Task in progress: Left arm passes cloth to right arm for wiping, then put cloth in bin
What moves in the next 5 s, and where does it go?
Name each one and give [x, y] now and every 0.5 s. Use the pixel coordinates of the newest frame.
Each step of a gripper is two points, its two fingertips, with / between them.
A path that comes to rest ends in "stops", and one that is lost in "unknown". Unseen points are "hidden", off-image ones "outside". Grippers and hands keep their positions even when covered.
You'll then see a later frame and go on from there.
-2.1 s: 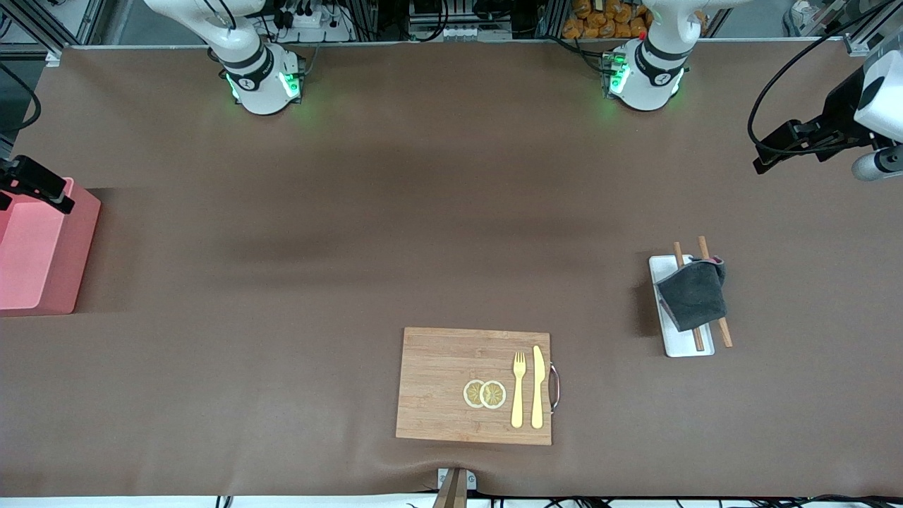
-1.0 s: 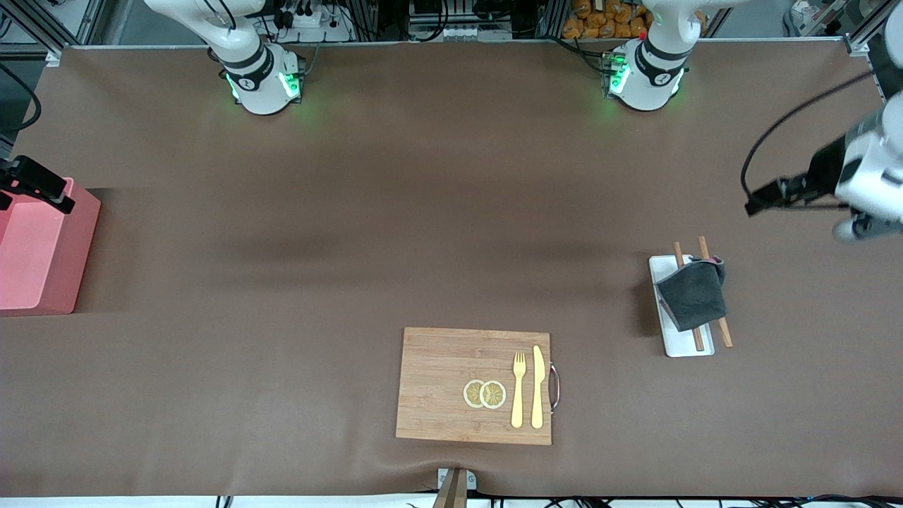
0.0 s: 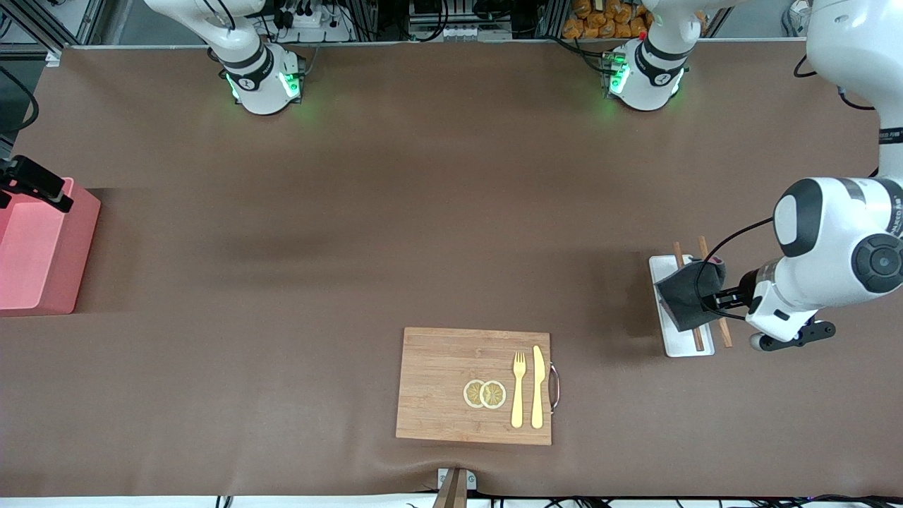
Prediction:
dark grey cloth: [693, 294] [693, 294] [693, 294] [693, 294] [693, 294] [694, 295] [696, 297] [675, 280] [590, 250] [503, 238] [419, 235]
robot's left gripper: [706, 305]/[742, 296] [704, 307]/[733, 299] [706, 306]/[724, 302] [708, 306]/[723, 302] [714, 305]/[724, 303] [720, 306]/[721, 305] [718, 308]/[719, 308] [697, 289]/[699, 289] [619, 259]/[621, 259] [516, 228]/[517, 227] [416, 232]/[417, 231]
robot's right gripper: [9, 203]/[67, 207] [7, 202]/[65, 206] [9, 201]/[66, 205] [9, 202]/[67, 206] [8, 202]/[66, 207] [8, 202]/[66, 207] [4, 201]/[60, 207] [14, 191]/[62, 208] [98, 184]/[122, 218] [204, 204]/[213, 250] [269, 237]/[270, 287]

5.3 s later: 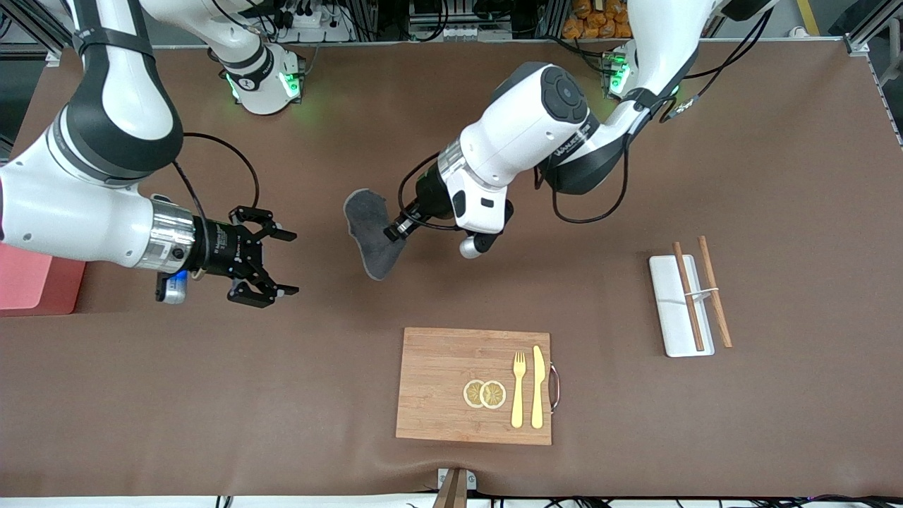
dark grey cloth: [372, 233] [359, 235] [356, 236] [358, 228] [361, 224] [361, 222] [353, 225] [322, 258] [301, 297] [245, 307] [173, 307]
robot's left gripper: [389, 235]/[390, 234] [365, 234]/[366, 233] [364, 236]/[365, 235] [352, 232]/[353, 231] [347, 231]/[348, 230] [348, 233]/[349, 232] [346, 239]/[352, 229] [406, 271]/[423, 235] [522, 274]/[552, 244] [628, 277]/[670, 260] [692, 263]/[743, 252]
robot's right gripper: [294, 239]/[296, 289] [312, 210]/[320, 259] [324, 203]/[332, 252] [337, 199]/[347, 245] [350, 195]/[360, 243] [362, 213]/[365, 228] [351, 225]/[351, 227] [309, 254]/[309, 256] [286, 305]/[286, 306] [241, 325]/[242, 327] [115, 320]/[117, 320]

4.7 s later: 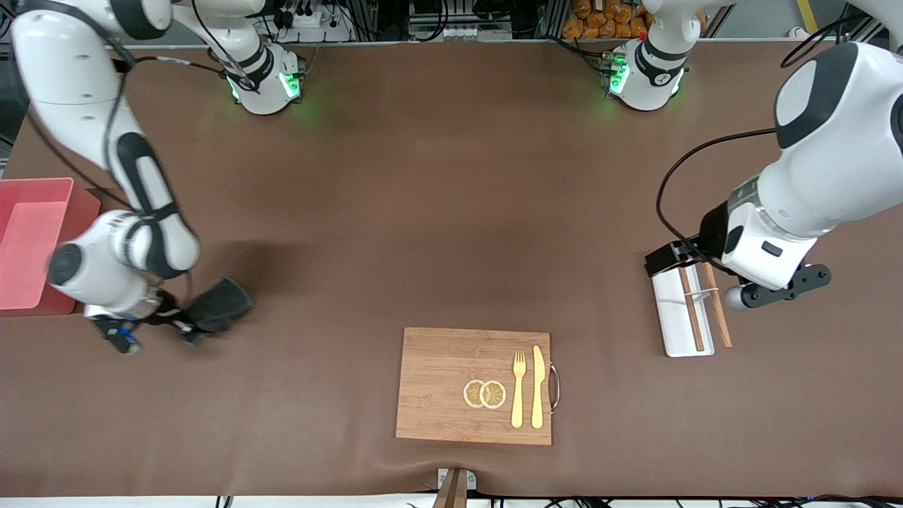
dark grey cloth: [217, 305] [147, 308] [180, 311] [266, 314] [272, 312] [169, 292] [17, 260] [8, 245] [24, 270] stops
robot's left gripper: [648, 272]/[695, 258] [714, 257]/[766, 247] [740, 237]/[796, 228] [761, 207]/[816, 198] [757, 187]/[813, 179] [764, 180]/[821, 172] [768, 179]/[826, 169] [768, 182]/[825, 172] stops
robot's right gripper: [196, 326]/[196, 327] [89, 321]/[91, 322] [153, 337]/[154, 337] [250, 344]/[251, 345] [300, 327]/[301, 328] [135, 321]/[136, 322] outside outside outside outside outside/[38, 271]

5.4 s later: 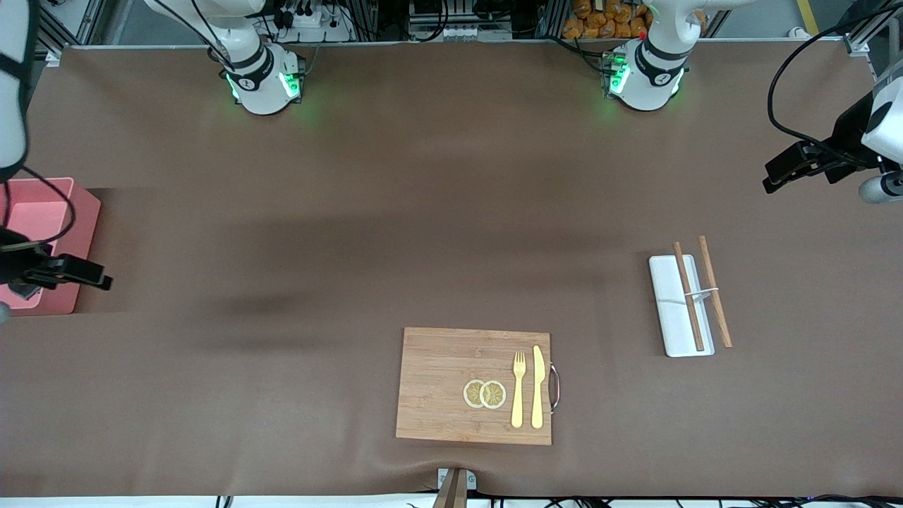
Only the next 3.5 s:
robot's right gripper: [56, 283]/[106, 284] [107, 251]/[160, 255] [51, 242]/[106, 243] [45, 244]/[102, 245] [34, 244]/[93, 245] [39, 231]/[97, 231] outside/[52, 225] [5, 224]/[64, 227]

